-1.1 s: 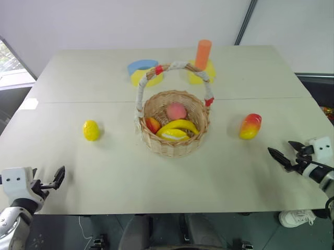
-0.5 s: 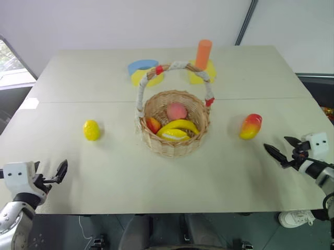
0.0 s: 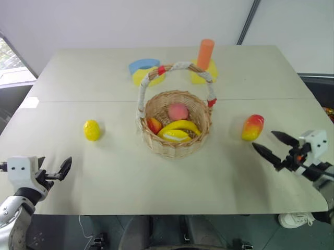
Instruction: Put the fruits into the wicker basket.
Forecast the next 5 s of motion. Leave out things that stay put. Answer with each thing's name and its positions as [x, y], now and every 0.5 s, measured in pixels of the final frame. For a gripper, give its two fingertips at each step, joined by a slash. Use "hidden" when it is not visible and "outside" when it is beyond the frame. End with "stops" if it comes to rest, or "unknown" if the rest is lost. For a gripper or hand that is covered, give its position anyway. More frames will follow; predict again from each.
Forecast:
yellow lemon: [92, 130] [92, 130] [92, 130] [91, 128] [112, 120] [134, 113] [166, 117] [164, 114] stops
red-yellow mango: [250, 127] [250, 127] [250, 127] hidden hidden hidden [250, 127] [252, 126] [255, 122] [241, 109] [205, 116]
left gripper: [45, 157]/[72, 157] [53, 132]/[79, 132] [71, 126]/[97, 126] [83, 131]/[100, 131] [104, 120]/[121, 125] [124, 109]/[141, 120] [161, 111]/[175, 126] [162, 116]/[174, 141] [158, 116]/[171, 142] [137, 111]/[152, 135] [123, 113]/[141, 134]
right gripper: [252, 142]/[271, 131] [239, 139]/[252, 120] [200, 146]/[208, 116] [194, 149]/[200, 118] [195, 143]/[202, 113] [197, 136]/[205, 108] [213, 128]/[226, 108] [240, 123]/[257, 115] [241, 124]/[263, 119] [228, 113]/[244, 104] [192, 123]/[204, 102]

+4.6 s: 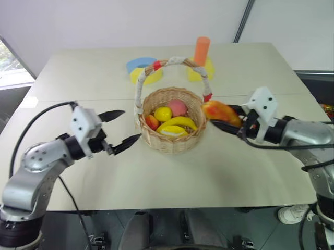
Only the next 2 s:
yellow lemon: [164, 114] [165, 113] [162, 113] [166, 109] [218, 94]
red-yellow mango: [222, 114] [201, 117] [185, 120] [185, 117] [230, 103]
wicker basket: [174, 116] [174, 116] [174, 116] [179, 109] [228, 93]
pink peach: [178, 108] [178, 108] [178, 108] [184, 106] [236, 97]
small red-orange fruit: [152, 124] [152, 124] [152, 124] [156, 116] [206, 94]
yellow fruit with white stripe: [175, 134] [175, 134] [175, 134] [174, 126] [215, 104]
left gripper: [125, 111]/[141, 134] [123, 114]/[141, 134] [133, 115]/[151, 135] [142, 114]/[161, 133] [142, 109]/[161, 129]
right gripper: [210, 120]/[222, 105] [188, 124]/[200, 101] [182, 116]/[198, 96] [200, 97]/[214, 91] [254, 90]/[261, 87]

